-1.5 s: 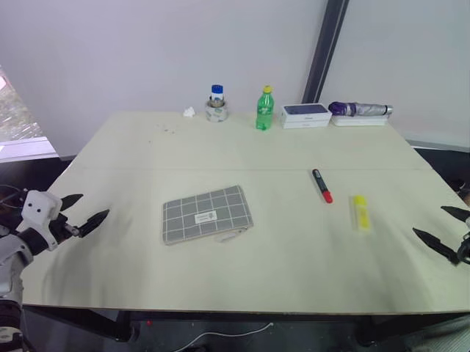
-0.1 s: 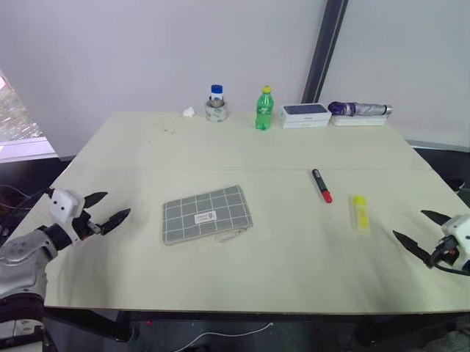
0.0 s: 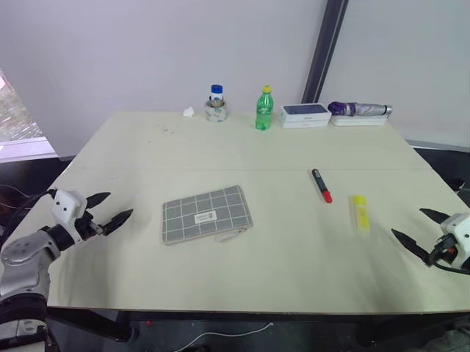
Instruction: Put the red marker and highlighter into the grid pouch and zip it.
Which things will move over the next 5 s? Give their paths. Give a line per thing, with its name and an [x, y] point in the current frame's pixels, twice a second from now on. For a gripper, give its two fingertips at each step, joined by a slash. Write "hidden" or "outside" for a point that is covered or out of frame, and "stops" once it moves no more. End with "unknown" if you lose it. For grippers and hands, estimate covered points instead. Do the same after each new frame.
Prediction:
grey grid pouch: [207, 214] [207, 214] [207, 214] [207, 214] [207, 214] [211, 211] [214, 210] [212, 212] [210, 210] [209, 204] [223, 190]
left gripper: [111, 193]/[134, 209] [131, 198]/[146, 220] [152, 203]/[158, 231] [157, 202]/[159, 232] [163, 207]/[162, 235] [176, 202]/[178, 232] [184, 204]/[185, 232] [190, 205]/[187, 235] [191, 218]/[188, 231] [189, 214]/[188, 221] [201, 200]/[199, 207]
right gripper: [391, 229]/[419, 209] [345, 220]/[363, 205] [300, 211]/[307, 202] [270, 206]/[271, 200] [257, 208]/[258, 202] [256, 207]/[258, 201] [254, 208]/[256, 202] [253, 209]/[255, 203] [252, 210]/[254, 204] [266, 188]/[284, 174] [247, 213]/[270, 203]

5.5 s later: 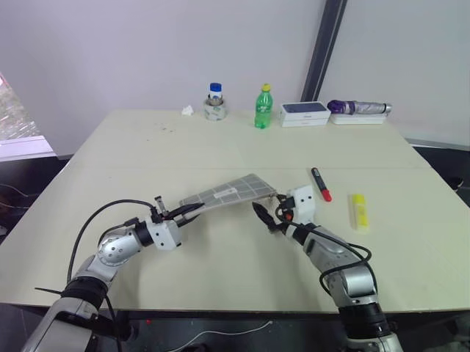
grey grid pouch: [228, 194] [228, 197] [239, 197] [245, 190] [249, 188] [256, 186] [245, 177] [229, 170] [222, 177] [225, 181] [234, 184]
left gripper: [205, 203]/[203, 210] [206, 204]/[204, 211] [220, 207]/[219, 213] [226, 198]/[225, 205] [231, 197]/[232, 204] [236, 194]/[237, 201] [227, 187]/[228, 194] [211, 181]/[211, 188] [203, 188]/[205, 194] [205, 190]/[206, 194] [213, 194]/[214, 197]
right gripper: [253, 202]/[276, 194] [260, 205]/[265, 202] [237, 210]/[240, 207] [226, 212]/[229, 209] [224, 214]/[226, 210] [226, 216]/[228, 212] [229, 235]/[239, 210] [297, 208]/[325, 199] [348, 232]/[389, 228] [349, 218]/[383, 216] [359, 219]/[375, 216]

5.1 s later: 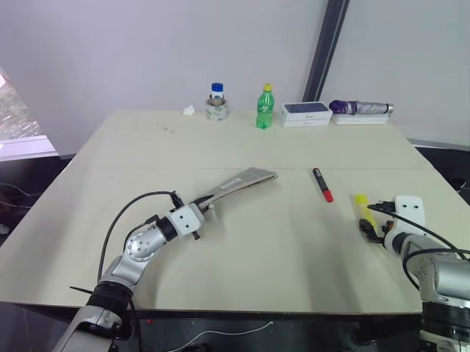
grey grid pouch: [236, 184] [238, 188] [241, 191] [243, 194] [240, 186] [242, 187] [244, 191] [248, 197] [257, 199] [250, 199] [234, 192]
yellow highlighter: [366, 212] [341, 209] [311, 205] [282, 202] [281, 206] [282, 207] [280, 210] [277, 212] [270, 209] [266, 208] hidden
left gripper: [214, 194]/[216, 198] [217, 195]/[218, 199] [219, 195]/[220, 199] [222, 196]/[222, 200] [218, 192]/[220, 197] [221, 193]/[222, 199] [224, 198]/[224, 203] [230, 202]/[229, 208] [240, 206]/[238, 212] [232, 202]/[232, 207] [211, 193]/[212, 197]
right gripper: [361, 220]/[374, 217] [338, 218]/[349, 213] [310, 216]/[321, 208] [283, 213]/[292, 203] [283, 219]/[292, 208] [285, 219]/[294, 208] [284, 221]/[292, 210] [281, 222]/[287, 210] [266, 215]/[269, 205] [276, 205]/[285, 194] [314, 182]/[340, 167]

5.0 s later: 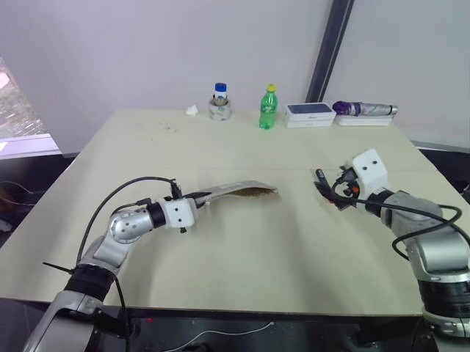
grey grid pouch: [234, 192] [243, 195] [243, 196] [244, 196] [246, 197] [248, 197] [251, 199] [258, 203] [261, 205] [263, 203] [265, 201]
black marker with red cap: [322, 186] [323, 186] [322, 183] [311, 187] [297, 198] [289, 210] [289, 215] [280, 214] [275, 213] hidden hidden
left gripper: [211, 193]/[212, 197] [220, 198]/[220, 203] [220, 199]/[220, 204] [222, 199]/[222, 204] [224, 199]/[224, 204] [225, 199]/[225, 204] [232, 198]/[231, 204] [242, 200]/[242, 205] [245, 201]/[244, 206] [246, 199]/[245, 205] [247, 198]/[246, 204]
right gripper: [314, 182]/[340, 167] [315, 193]/[335, 185] [318, 192]/[330, 186] [315, 198]/[322, 193] [304, 210]/[311, 203] [299, 223]/[304, 214] [297, 224]/[302, 215] [286, 221]/[289, 208] [273, 225]/[278, 205] [258, 230]/[269, 209] [243, 234]/[260, 213]

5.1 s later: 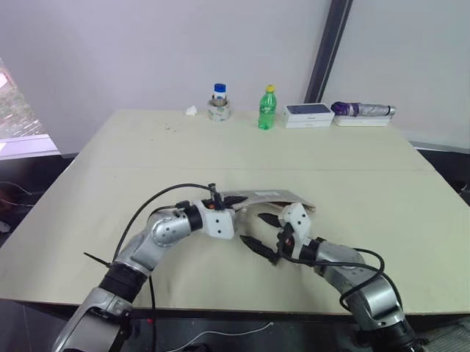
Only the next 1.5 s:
grey grid pouch: [266, 200] [264, 202] [260, 205] [257, 207]
left gripper: [248, 197]/[246, 204] [242, 197]/[240, 203] [234, 197]/[232, 203] [228, 198]/[226, 203]
right gripper: [240, 235]/[258, 214] [260, 231]/[273, 216] [290, 227]/[297, 220] [308, 223]/[311, 220]

